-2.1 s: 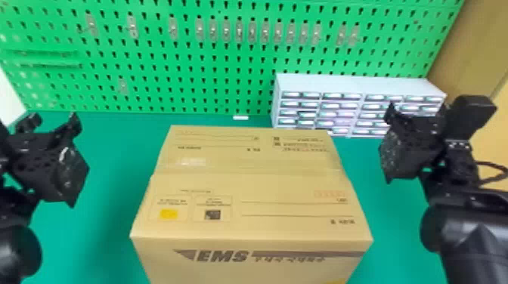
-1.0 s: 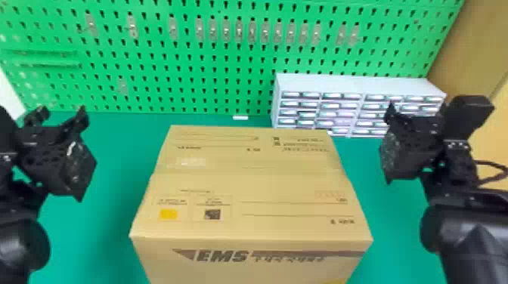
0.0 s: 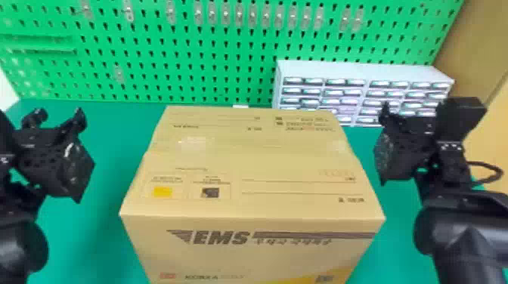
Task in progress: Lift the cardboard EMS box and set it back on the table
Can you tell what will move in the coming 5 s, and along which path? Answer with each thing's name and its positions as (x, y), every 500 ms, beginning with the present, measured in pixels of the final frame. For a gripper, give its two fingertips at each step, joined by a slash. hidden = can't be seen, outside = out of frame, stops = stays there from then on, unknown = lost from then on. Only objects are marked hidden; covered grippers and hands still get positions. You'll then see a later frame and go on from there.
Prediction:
cardboard EMS box: (252, 199) (252, 191) (252, 187) (252, 187) (252, 187) (246, 187) (237, 186) (225, 184) (228, 184) (227, 184) (223, 173)
left gripper: (42, 111)/(80, 110) (41, 111)/(79, 110) (41, 112)/(79, 111) (46, 117)/(83, 115) (67, 125)/(102, 125) (78, 121)/(112, 121) (87, 118)/(121, 118) (93, 116)/(127, 116) (98, 116)/(133, 117) (99, 116)/(133, 117) (91, 103)/(125, 106)
right gripper: (385, 105)/(438, 107) (386, 106)/(439, 108) (385, 108)/(438, 110) (382, 121)/(433, 123) (378, 133)/(428, 137) (362, 126)/(406, 129) (348, 121)/(387, 123) (336, 120)/(373, 120) (338, 119)/(375, 120) (337, 118)/(374, 119) (336, 106)/(375, 106)

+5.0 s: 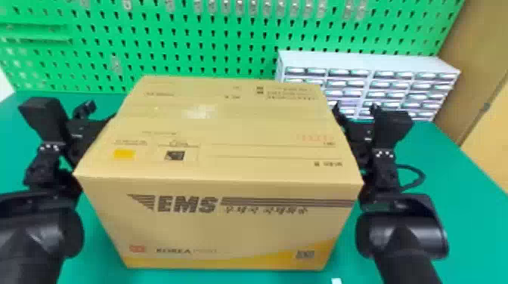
cardboard EMS box: (223, 173) (220, 162) (217, 151) (217, 151) (217, 151) (217, 152) (218, 162) (221, 181) (223, 187) stops
left gripper: (91, 103)/(125, 106) (82, 92)/(117, 96) (72, 81)/(110, 85) (72, 81)/(110, 85) (72, 81)/(110, 85) (71, 81)/(109, 85) (74, 90)/(110, 92) (83, 110)/(118, 110) (83, 123)/(118, 123) (63, 126)/(98, 125) (44, 128)/(80, 126)
right gripper: (336, 106)/(375, 106) (337, 92)/(377, 93) (339, 79)/(379, 80) (339, 79)/(379, 80) (339, 79)/(379, 80) (339, 80)/(379, 81) (338, 89)/(377, 89) (336, 109)/(374, 109) (342, 122)/(379, 123) (359, 124)/(396, 125) (379, 122)/(419, 125)

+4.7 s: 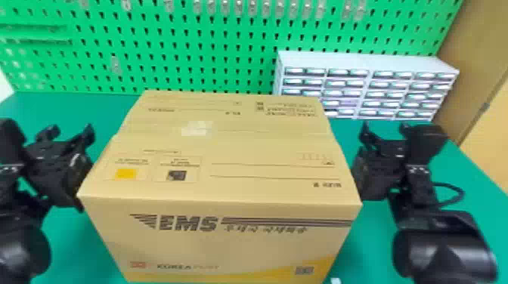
left gripper: (55, 128)/(90, 126) (36, 128)/(73, 126) (29, 125)/(66, 123) (31, 123)/(68, 121) (30, 121)/(68, 119) stops
right gripper: (365, 125)/(403, 126) (389, 120)/(430, 123) (398, 116)/(441, 119) (398, 116)/(439, 119) (397, 116)/(438, 119) (395, 118)/(436, 120) (393, 119)/(434, 122) (392, 119)/(433, 122) (390, 118)/(432, 120) stops

